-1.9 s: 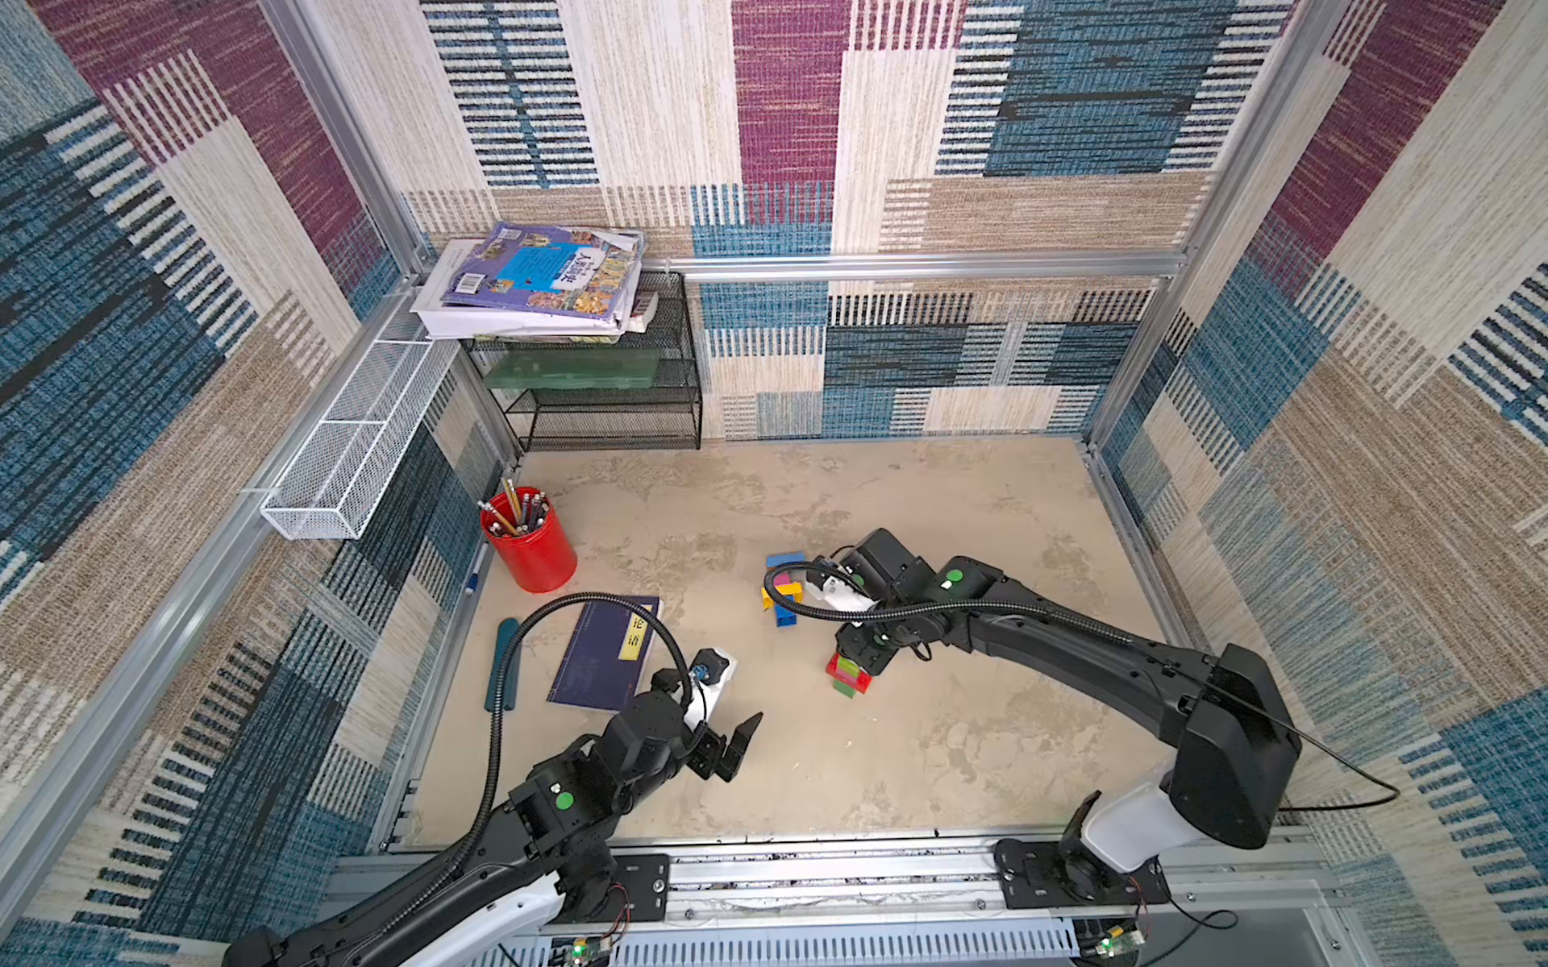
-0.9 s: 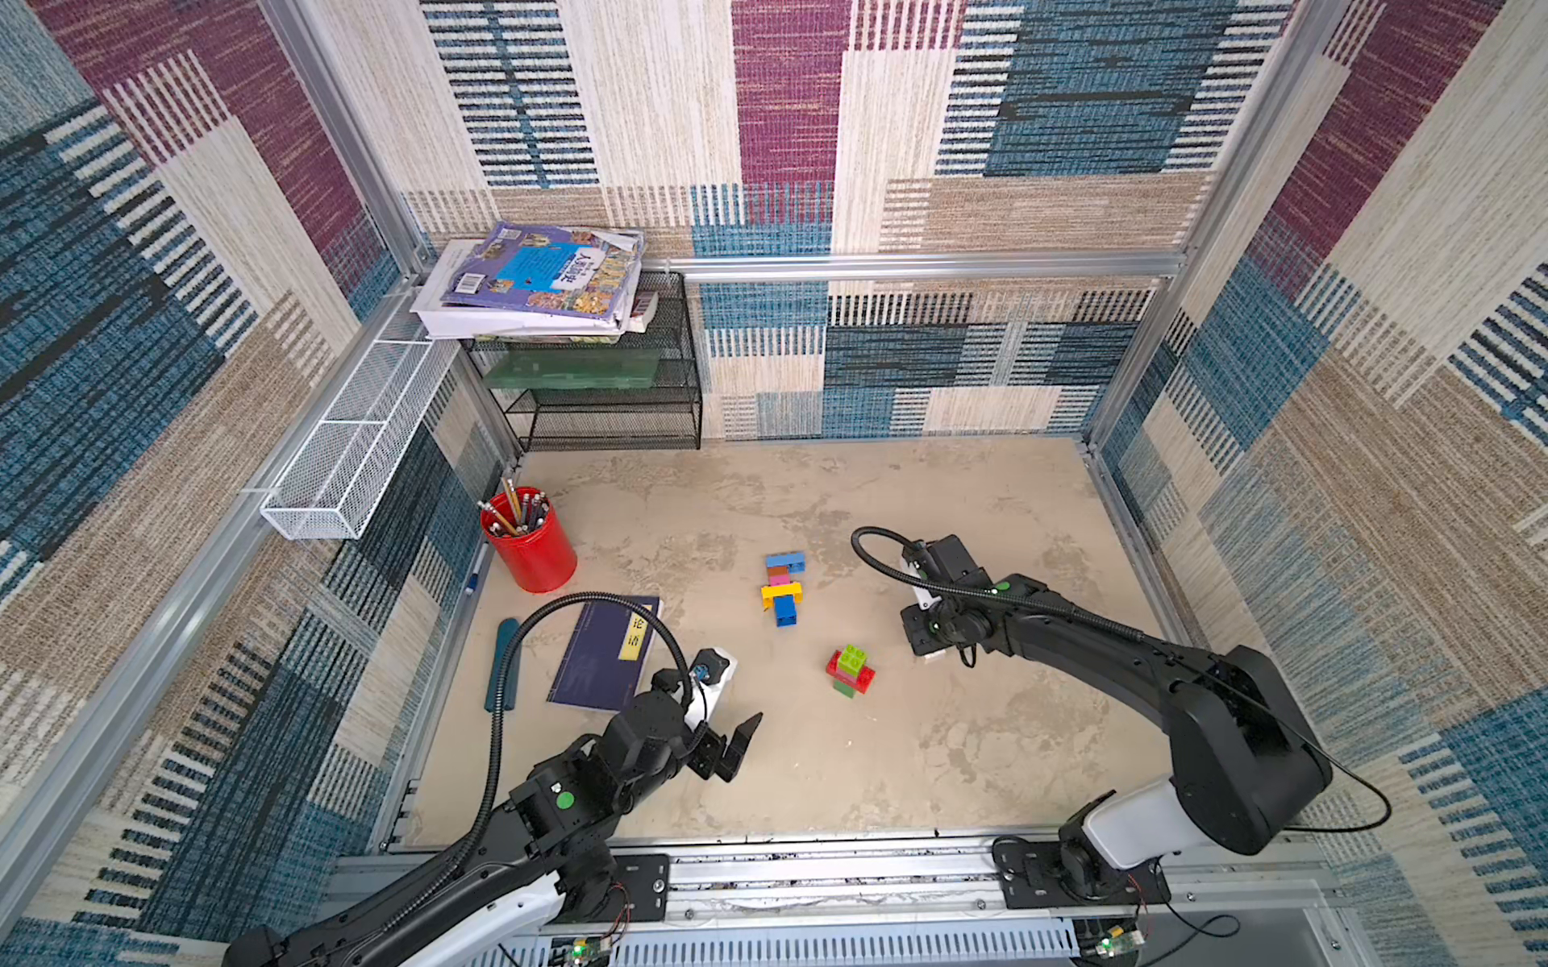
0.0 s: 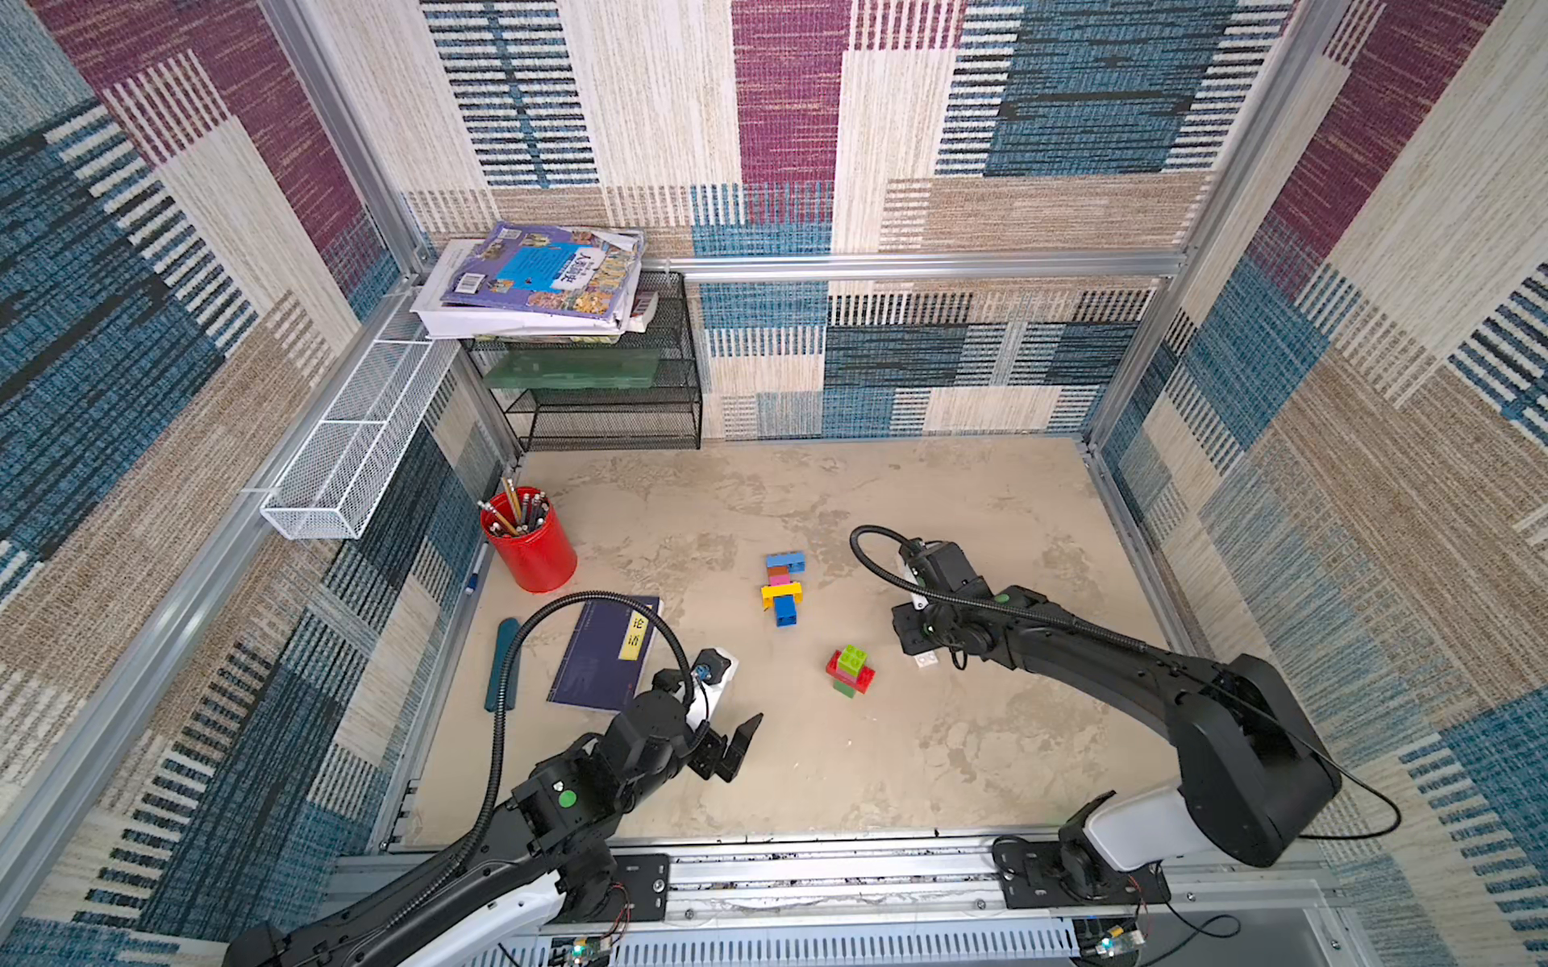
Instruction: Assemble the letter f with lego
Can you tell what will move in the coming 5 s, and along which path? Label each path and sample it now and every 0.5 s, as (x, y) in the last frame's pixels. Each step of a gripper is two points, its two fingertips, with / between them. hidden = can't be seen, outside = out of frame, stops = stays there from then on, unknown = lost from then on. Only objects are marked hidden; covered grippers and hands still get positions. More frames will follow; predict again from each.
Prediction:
red and green lego stack: (849, 670) (849, 670) (849, 670) (849, 670) (847, 654) (850, 633) stops
robot's right gripper: (894, 626)/(923, 618) (847, 642)/(882, 619) (835, 668)/(865, 644) (839, 670)/(860, 652) (841, 654)/(858, 640) (841, 627)/(858, 614) (837, 628)/(856, 613) (840, 607)/(869, 588) (903, 618)/(939, 609) (905, 637)/(932, 629) (904, 640)/(927, 634)

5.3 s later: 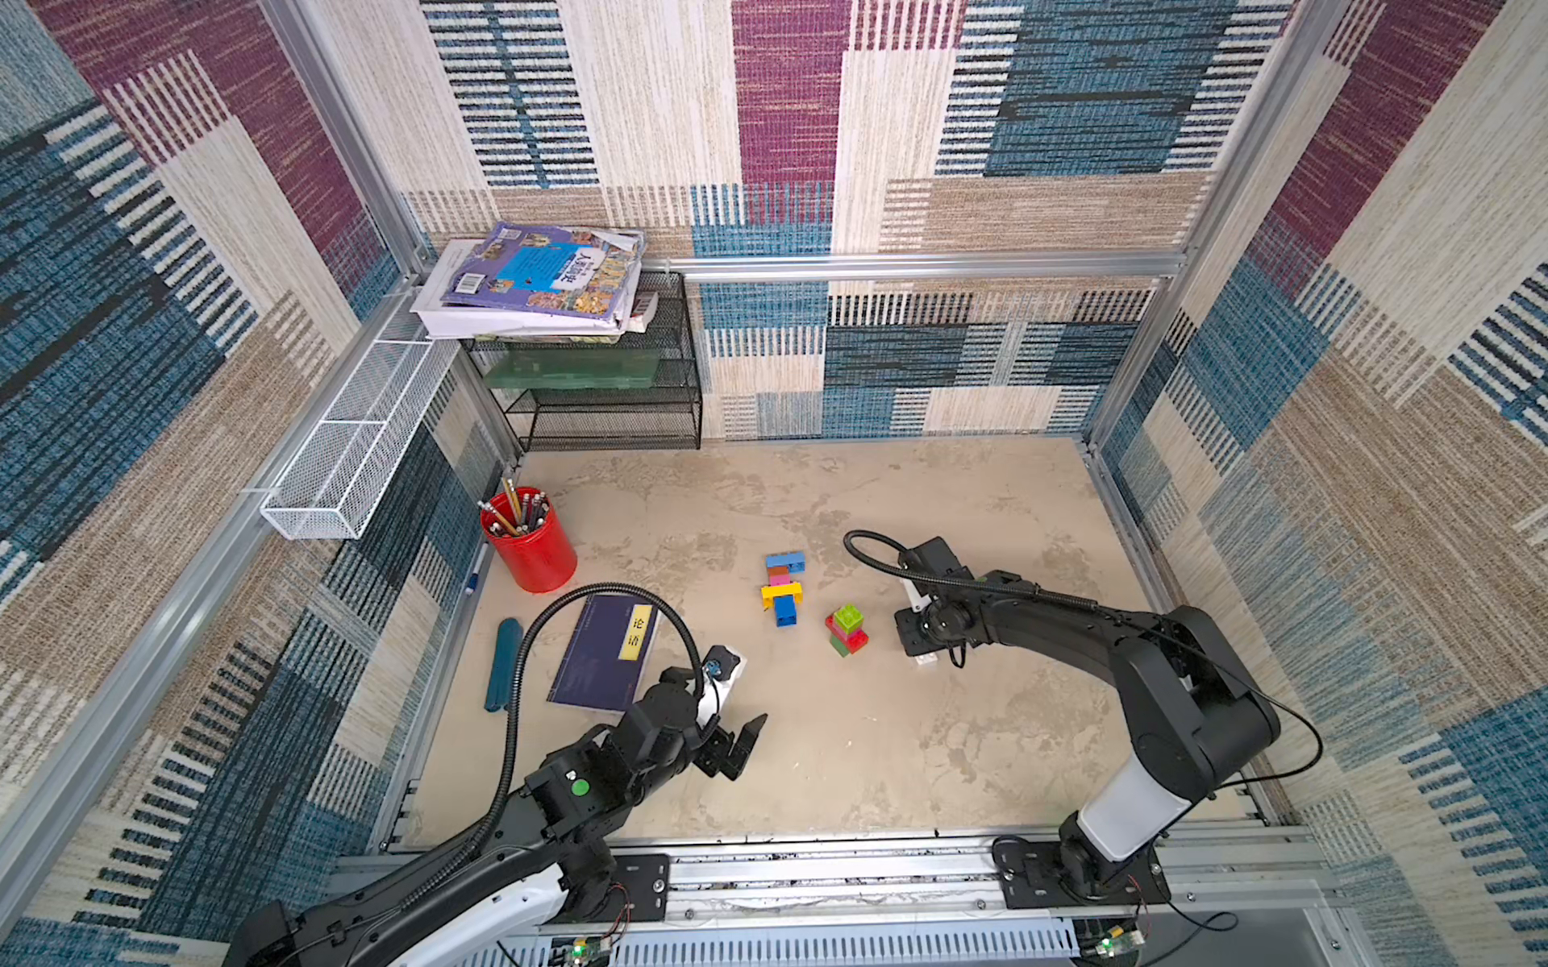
white lego brick: (919, 645) (913, 627) (891, 604) (868, 610) (862, 615) stops
robot's right gripper: (905, 638)/(924, 633) (902, 630)/(921, 625) (862, 582)/(881, 574) (845, 601)/(862, 589) (842, 609)/(859, 596) stops

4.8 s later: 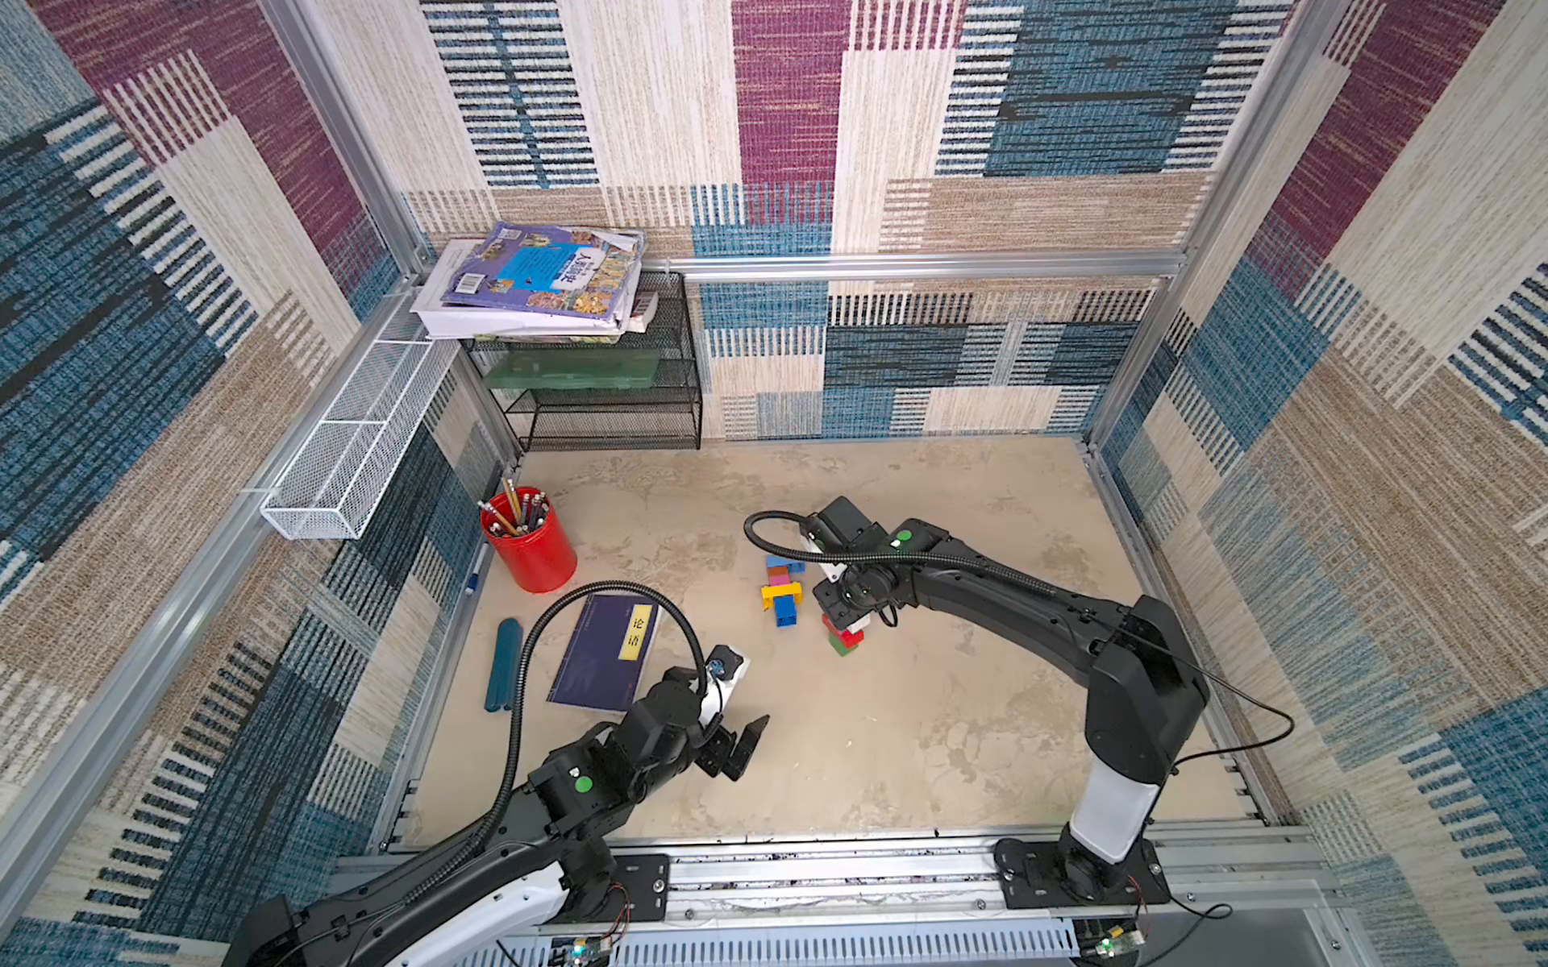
red and green lego stack: (842, 629) (847, 633) (847, 633) (862, 605) (870, 587) (868, 591) stops
white lego brick: (849, 614) (856, 626) (856, 626) (882, 597) (900, 581) (905, 587) stops
robot's right gripper: (833, 614)/(850, 603) (842, 625)/(860, 613) (843, 625)/(861, 614) (864, 588)/(884, 580) (892, 563)/(909, 561) (898, 581)/(909, 580) (898, 582)/(908, 583) stops

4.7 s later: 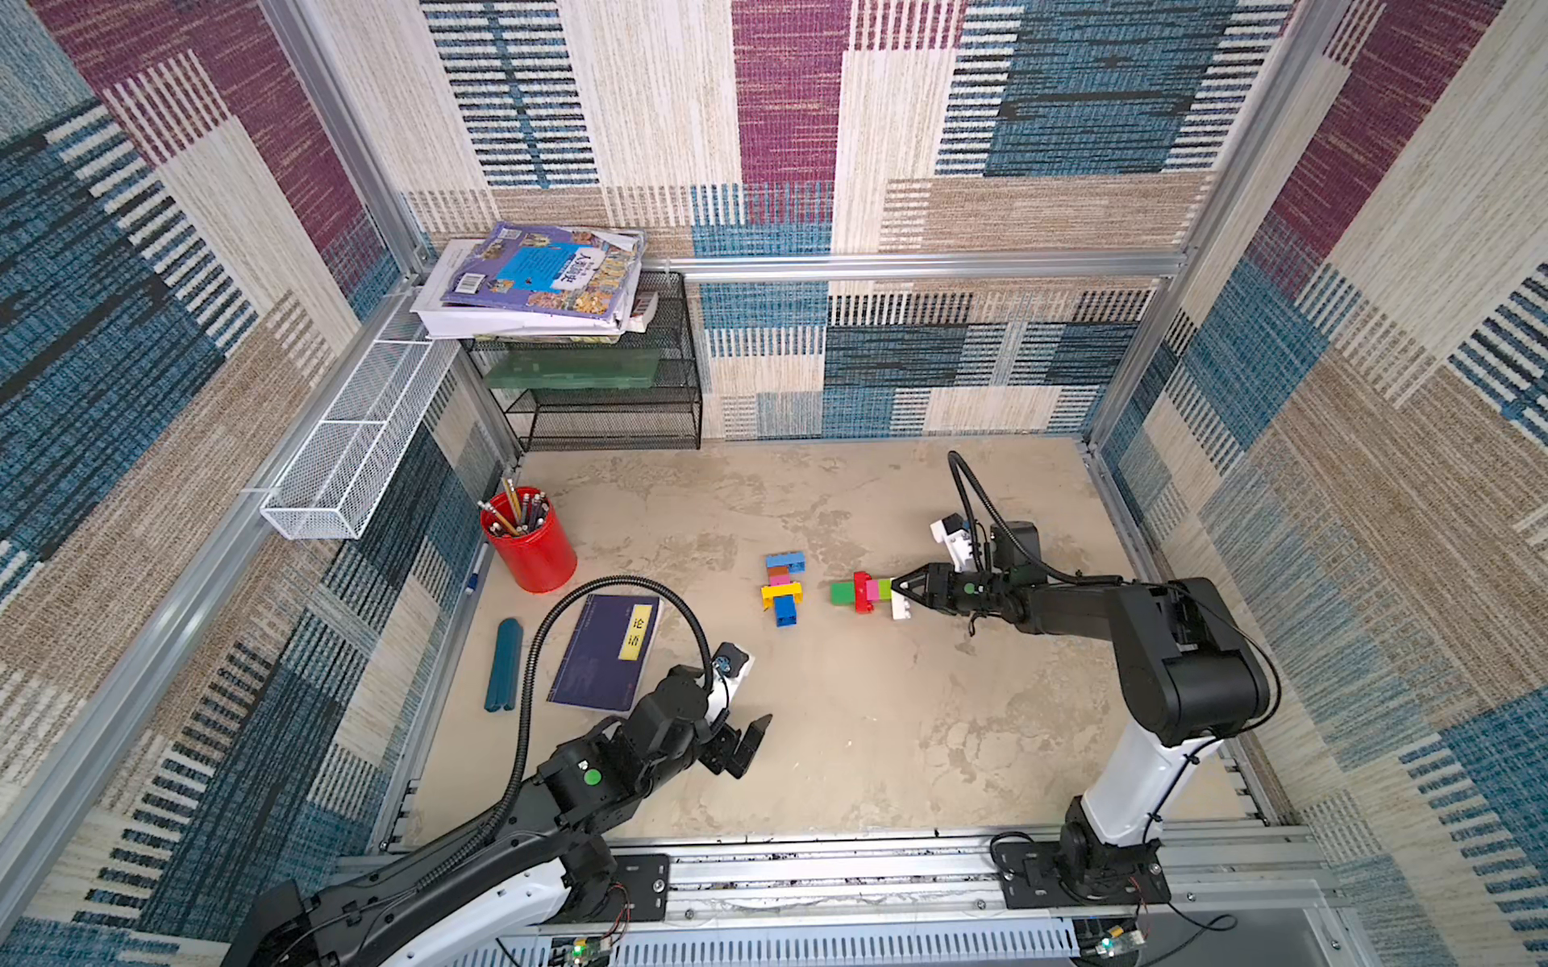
white lego brick: (897, 595) (895, 597) (893, 599) (893, 600) (891, 597) (883, 586) (875, 575) stops
robot's left gripper: (716, 676)/(769, 718) (716, 676)/(769, 718) (716, 676)/(769, 718) (716, 676)/(769, 718) (716, 676)/(769, 718) (716, 676)/(769, 718) (716, 675)/(769, 718) (705, 637)/(767, 673) (684, 540)/(756, 574) (598, 562)/(667, 576) (590, 577)/(654, 584)
robot's right gripper: (892, 585)/(903, 589) (889, 582)/(901, 587) (895, 571)/(907, 575) (888, 606)/(897, 606) (890, 637)/(897, 637) (889, 609)/(895, 609) (883, 587)/(889, 587) (916, 546)/(938, 546) (1023, 497)/(1083, 506) (1053, 513)/(1115, 530) (1041, 539)/(1103, 554)

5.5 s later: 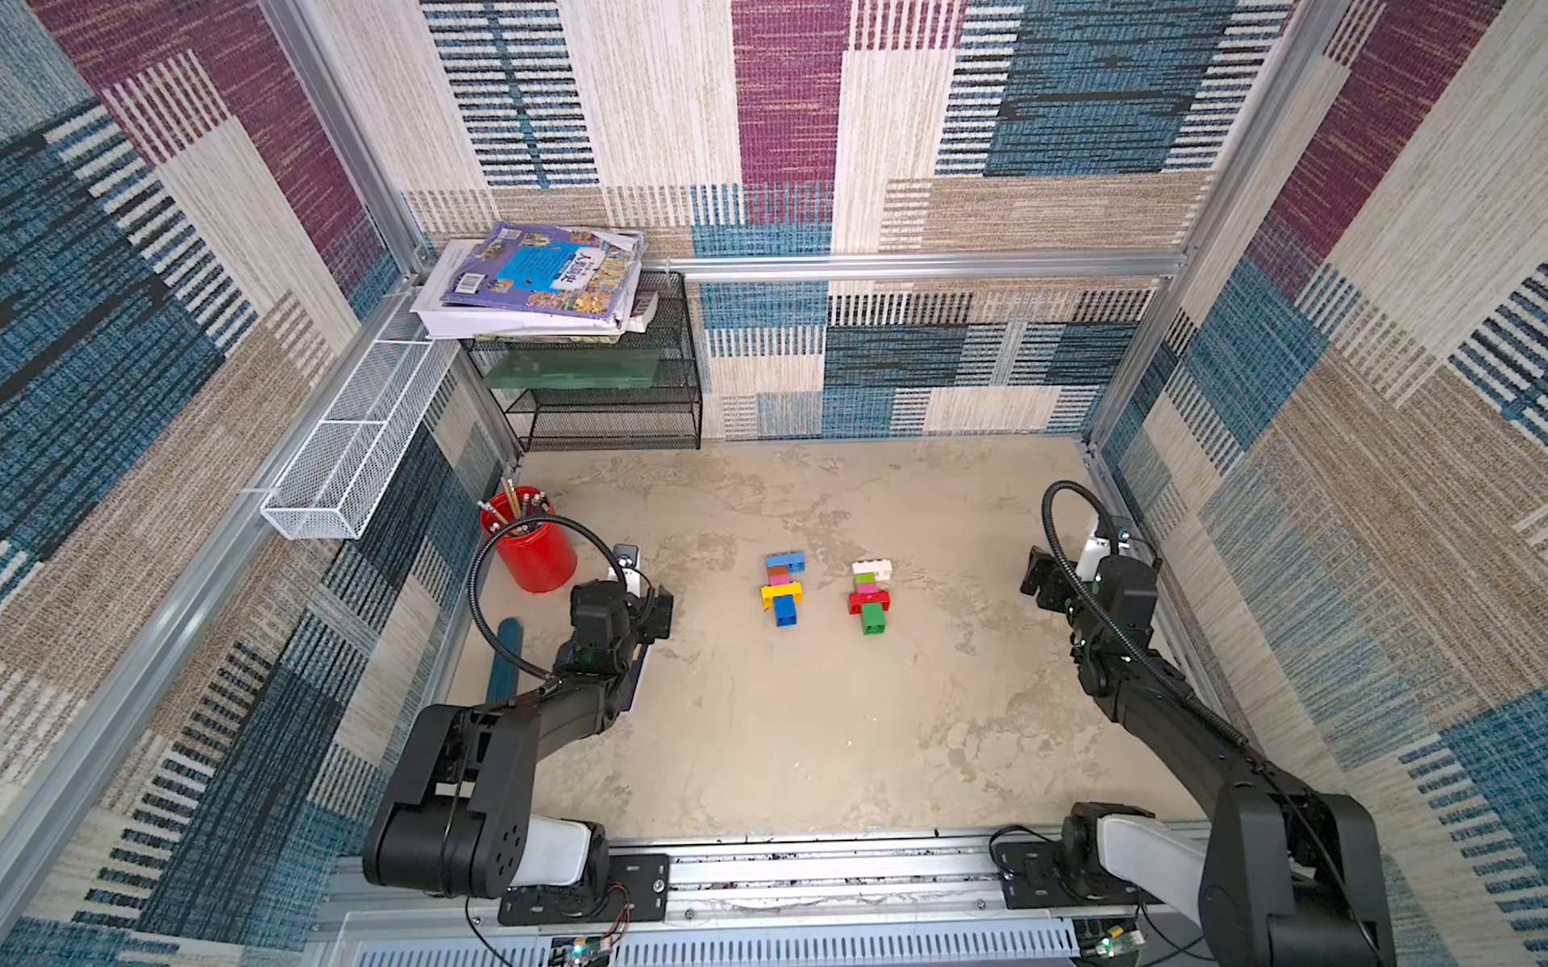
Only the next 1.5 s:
robot's right gripper: (1033, 550)/(1094, 563) (1016, 550)/(1075, 558) (997, 551)/(1054, 554) (998, 560)/(1055, 562)

